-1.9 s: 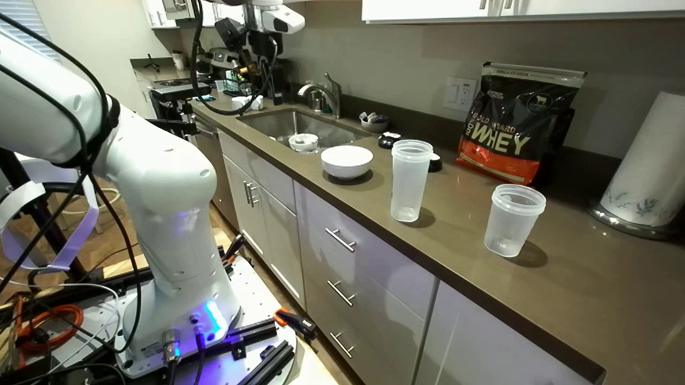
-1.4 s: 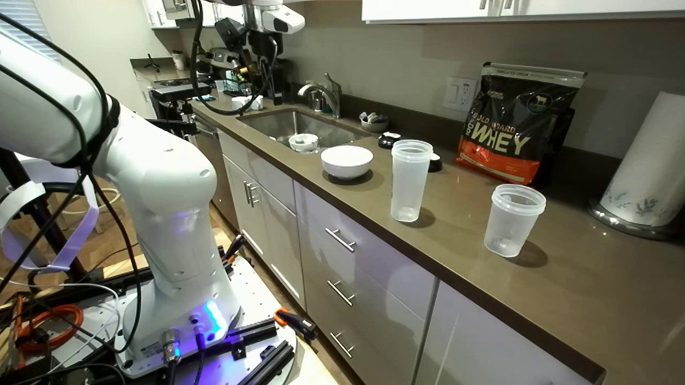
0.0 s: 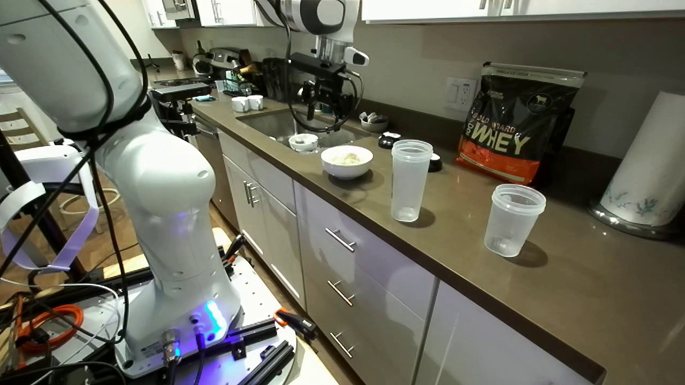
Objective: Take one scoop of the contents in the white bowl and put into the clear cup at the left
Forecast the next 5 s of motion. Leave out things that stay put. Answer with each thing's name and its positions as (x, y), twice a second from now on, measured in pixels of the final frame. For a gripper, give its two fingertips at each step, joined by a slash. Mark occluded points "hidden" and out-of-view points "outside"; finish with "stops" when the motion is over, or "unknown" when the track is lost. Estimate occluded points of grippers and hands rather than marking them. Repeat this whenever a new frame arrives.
gripper: (336, 131)/(311, 121) (343, 144)/(317, 137) (345, 153)/(319, 145) (345, 153)/(319, 145) (346, 153)/(320, 146) (353, 155)/(326, 149) (356, 160)/(330, 154) (353, 161)/(339, 158) (353, 162)/(339, 159) (351, 163)/(342, 161) (350, 162)/(346, 161)

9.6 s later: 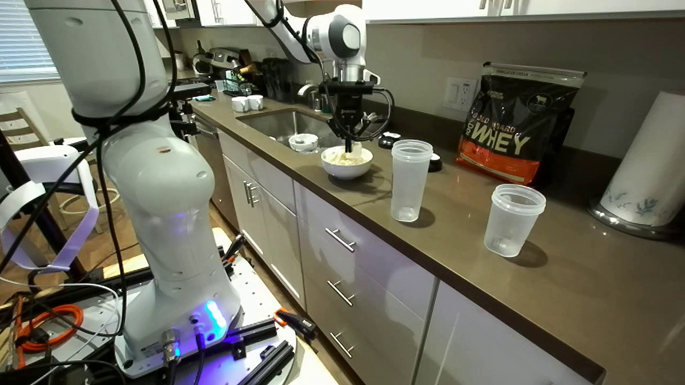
small white plastic scoop: (355, 151) (356, 148) (357, 145) (359, 143) (362, 142) (357, 144) (355, 138) (353, 135) (352, 137) (357, 123) (361, 113)
gripper: (350, 152)/(349, 152) (349, 150)/(348, 150) (348, 148)/(347, 149) (354, 147)/(353, 147) (356, 146)/(355, 146) (351, 148)/(350, 148) (356, 131)/(355, 132) (347, 141)/(346, 142) (349, 137)/(348, 137) (358, 110)/(357, 111) (355, 117)/(354, 117)

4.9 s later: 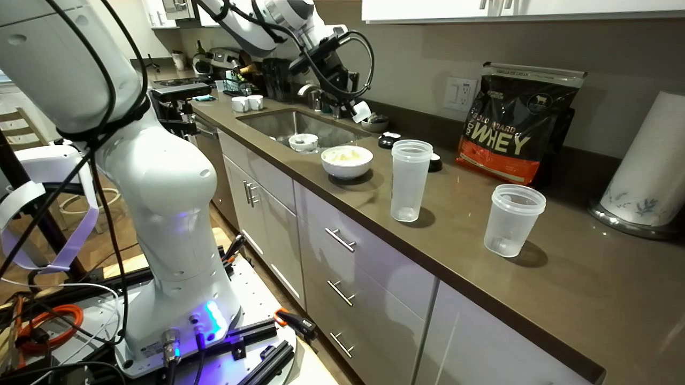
small white plastic scoop: (361, 111) (359, 124) (359, 138) (361, 147) (359, 152) (355, 155) (351, 159) (348, 160) stops
gripper: (355, 115)/(354, 115) (353, 127)/(352, 127) (354, 141)/(353, 141) (353, 151)/(352, 152) (357, 153)/(356, 153) (356, 156)/(355, 156) (346, 162)/(345, 163) (341, 163)/(340, 163) (342, 163)/(341, 163) (339, 162)/(338, 162) (337, 161)/(336, 161)

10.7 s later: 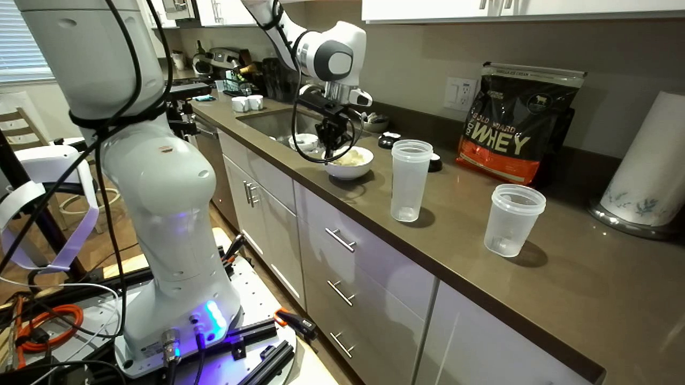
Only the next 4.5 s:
small white plastic scoop: (339, 160) (341, 159) (342, 154) (341, 148) (339, 140) (344, 130) (349, 119) (355, 110) (363, 103) (376, 104)
gripper: (329, 159)/(328, 159) (331, 159)/(330, 159) (334, 156)/(333, 156) (331, 152)/(330, 152) (328, 144)/(327, 143) (328, 132)/(327, 131) (335, 117)/(334, 117) (340, 110)/(340, 110) (347, 103)/(346, 102) (360, 104)/(359, 103)

